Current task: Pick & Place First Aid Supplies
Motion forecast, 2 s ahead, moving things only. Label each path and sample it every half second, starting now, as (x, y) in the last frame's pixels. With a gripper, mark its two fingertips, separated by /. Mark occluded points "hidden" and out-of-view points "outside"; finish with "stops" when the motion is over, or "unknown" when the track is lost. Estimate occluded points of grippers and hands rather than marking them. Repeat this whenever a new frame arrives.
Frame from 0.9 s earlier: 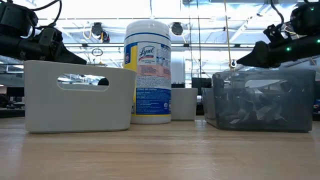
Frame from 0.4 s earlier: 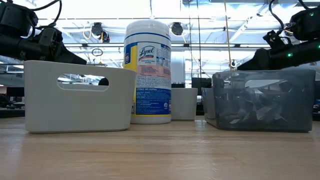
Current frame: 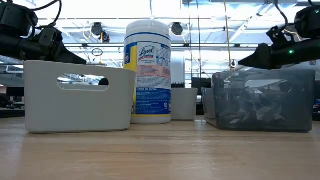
robot's right gripper: (239, 69)/(245, 69) (241, 58)/(246, 60) stops

